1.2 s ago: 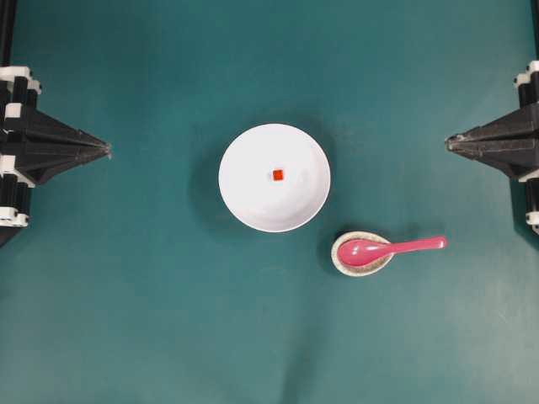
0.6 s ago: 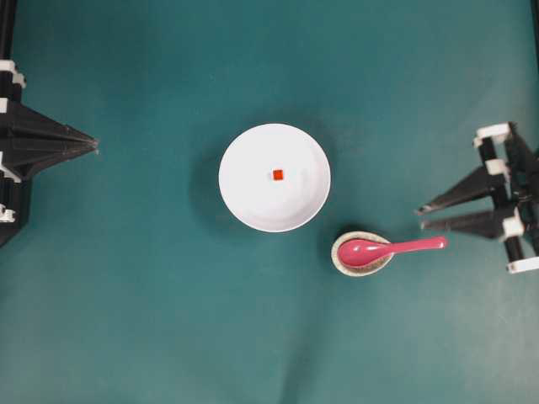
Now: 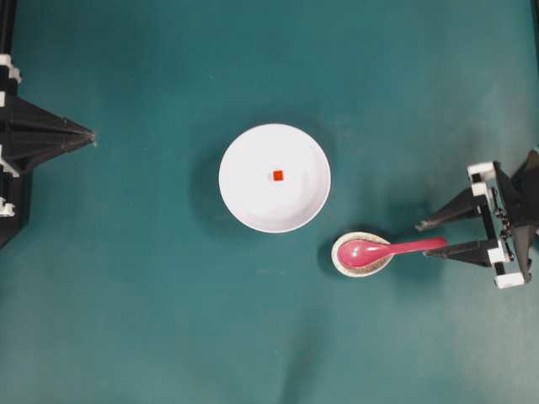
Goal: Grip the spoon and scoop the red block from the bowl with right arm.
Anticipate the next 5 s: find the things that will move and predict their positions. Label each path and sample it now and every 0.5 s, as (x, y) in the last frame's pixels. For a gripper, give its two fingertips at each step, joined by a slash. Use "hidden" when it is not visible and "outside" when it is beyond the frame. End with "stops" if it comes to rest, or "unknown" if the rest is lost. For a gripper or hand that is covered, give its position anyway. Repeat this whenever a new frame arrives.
pink spoon: (387, 250) (387, 249) (387, 248) (364, 239) (339, 207) (319, 177) (304, 176) (265, 171) (271, 175) (283, 165) (291, 152)
small red block: (278, 175) (278, 175) (278, 175) (278, 175) (278, 175) (278, 175) (270, 174) (235, 172) (241, 174) (255, 163) (264, 149)
robot's left gripper: (76, 136)/(75, 145) (63, 130)/(63, 138) (65, 130)/(65, 139) (66, 131)/(66, 139) (70, 134)/(70, 143) (71, 138)/(71, 147) (51, 134)/(51, 143) (52, 135)/(51, 144) stops
robot's right gripper: (436, 266)/(424, 218) (426, 269)/(418, 224) (422, 261)/(417, 233) (409, 263)/(403, 233) (382, 195)/(386, 168) (338, 185)/(342, 157) (324, 185)/(326, 158) (288, 180)/(291, 153) (292, 188)/(297, 160) (322, 193)/(327, 165) (331, 170)/(334, 137)

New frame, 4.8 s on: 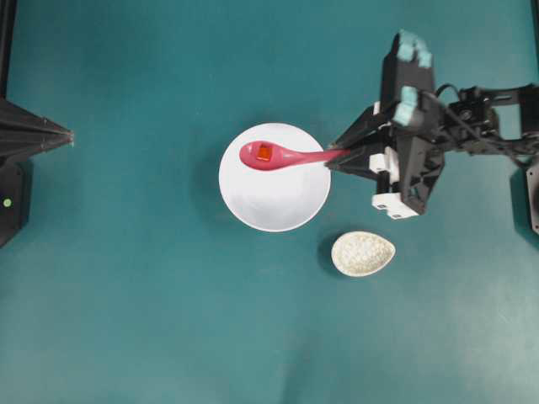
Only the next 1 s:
pink spoon: (291, 157) (292, 144) (293, 144)
small red block: (264, 152) (264, 142) (265, 141)
robot's right gripper: (328, 177)/(331, 147) (332, 166)/(334, 132) (333, 165)/(335, 132)

